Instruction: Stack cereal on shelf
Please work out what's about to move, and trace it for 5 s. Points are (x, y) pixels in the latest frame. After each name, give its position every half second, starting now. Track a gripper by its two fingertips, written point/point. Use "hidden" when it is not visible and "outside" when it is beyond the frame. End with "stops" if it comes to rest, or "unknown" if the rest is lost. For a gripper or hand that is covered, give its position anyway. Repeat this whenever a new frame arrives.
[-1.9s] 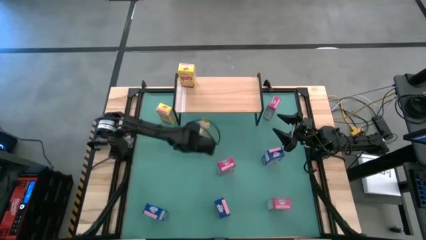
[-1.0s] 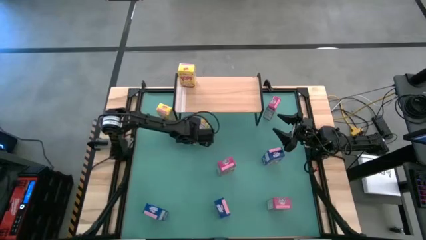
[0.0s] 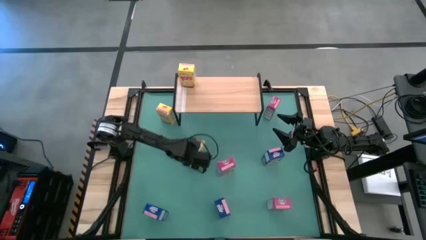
yellow cereal box: (198, 147) (192, 157) (190, 162) (188, 166) (188, 167) (188, 167) (188, 167) (188, 166) (190, 160) (194, 152) (194, 149)
robot's left gripper: (189, 160)/(194, 163) (182, 170)/(189, 174) (180, 164)/(193, 170) (186, 149)/(201, 157) (186, 153)/(201, 160) (188, 153)/(199, 158) (190, 153)/(198, 156) (193, 153)/(197, 155) (195, 148)/(200, 150) (195, 141)/(200, 144) (194, 137)/(200, 139)

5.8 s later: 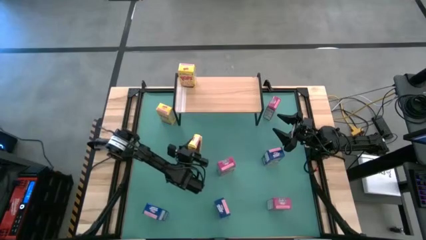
yellow cereal box: (194, 145) (194, 148) (193, 151) (193, 152) (192, 152) hidden hidden (192, 154) (192, 155) (192, 155) (190, 143)
robot's left gripper: (194, 139)/(200, 141) (192, 139)/(201, 142) (192, 140)/(201, 145) (188, 142)/(202, 148) (187, 144)/(203, 150) (182, 151)/(198, 144) (183, 157)/(193, 142) (186, 158)/(195, 142) (186, 160)/(194, 144) (187, 156)/(193, 145) (185, 143)/(196, 137)

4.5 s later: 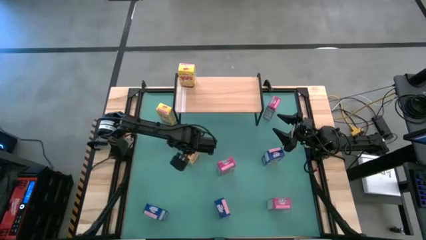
yellow cereal box: (192, 155) (190, 143) hidden (189, 104) (186, 95) (185, 90) stops
robot's left gripper: (187, 156)/(193, 145) (185, 143)/(196, 137) (183, 123)/(196, 120) (182, 105)/(195, 103) (178, 93)/(191, 92) (179, 88)/(191, 87) (179, 88)/(192, 87) (179, 87)/(192, 86) (177, 86)/(193, 85) (177, 86)/(195, 86) (178, 93)/(197, 92)

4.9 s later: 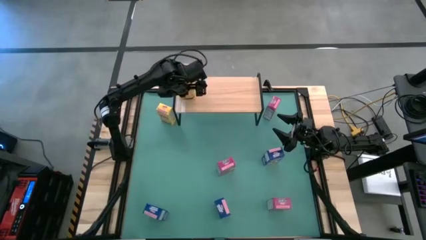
robot's left gripper: (178, 93)/(196, 92) (183, 95)/(200, 95) (185, 92)/(203, 92) (187, 96)/(204, 95) (188, 96)/(205, 95) (188, 94)/(205, 93) (188, 104)/(206, 104) (188, 100)/(206, 100) (187, 96)/(205, 96) (188, 95)/(205, 95) (190, 99)/(207, 99)

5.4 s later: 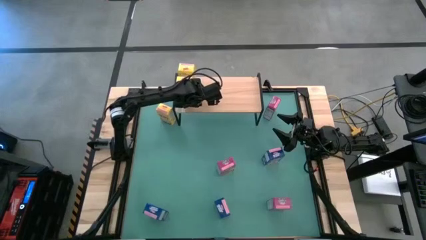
robot's left gripper: (189, 99)/(207, 98) (188, 96)/(205, 95) (188, 96)/(204, 95) (193, 99)/(210, 97) (189, 100)/(206, 98) (185, 101)/(203, 99) (180, 107)/(198, 105) (178, 126)/(197, 126) (176, 143)/(195, 145) (205, 140)/(219, 154) (215, 154)/(227, 169)

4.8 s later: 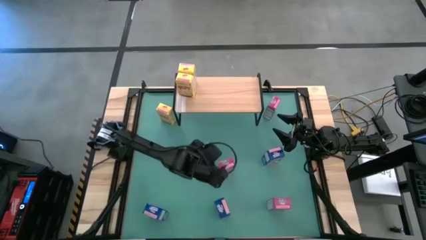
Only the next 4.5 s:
robot's left gripper: (213, 149)/(226, 164) (217, 157)/(229, 172) (218, 156)/(230, 171) (219, 156)/(230, 171) (221, 157)/(232, 171) (221, 156)/(233, 170) (222, 155)/(233, 169) (223, 155)/(232, 165) stops

